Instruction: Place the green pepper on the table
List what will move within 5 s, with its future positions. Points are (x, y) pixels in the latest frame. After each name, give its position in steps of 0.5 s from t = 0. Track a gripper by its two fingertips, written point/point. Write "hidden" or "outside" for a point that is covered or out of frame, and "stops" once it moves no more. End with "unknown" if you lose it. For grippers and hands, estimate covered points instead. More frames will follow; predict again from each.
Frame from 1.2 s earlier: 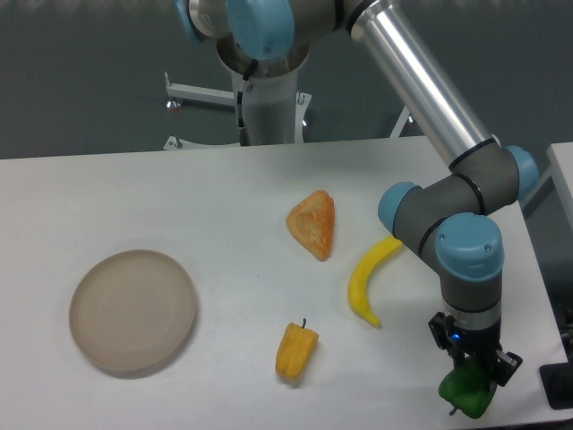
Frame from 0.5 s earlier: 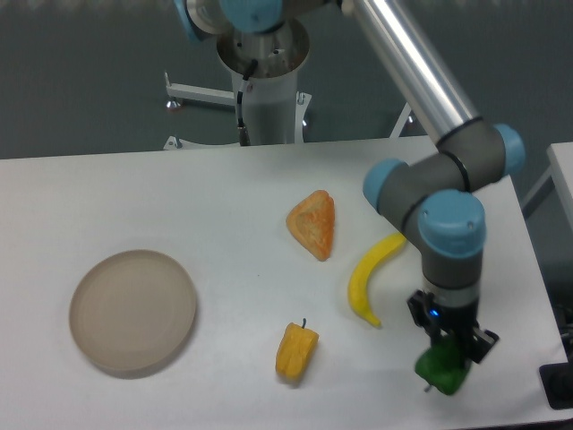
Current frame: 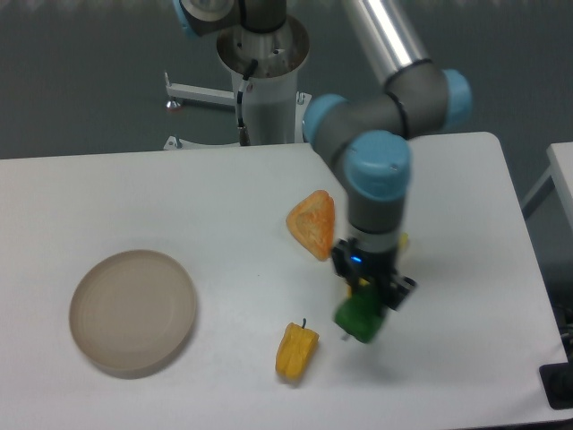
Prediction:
green pepper: (360, 316) (313, 291) (266, 266) (252, 260) (252, 262) (252, 264) (252, 265) (255, 265) stops
gripper: (366, 300)/(353, 292) (289, 258)/(277, 251) (264, 254)/(252, 246) (267, 258)/(256, 251) (265, 260)/(255, 251) (266, 260)/(255, 251) (265, 261)/(254, 252) (273, 266)/(250, 247) (293, 268)/(256, 241) (350, 276)/(306, 252) (403, 308)/(358, 283)

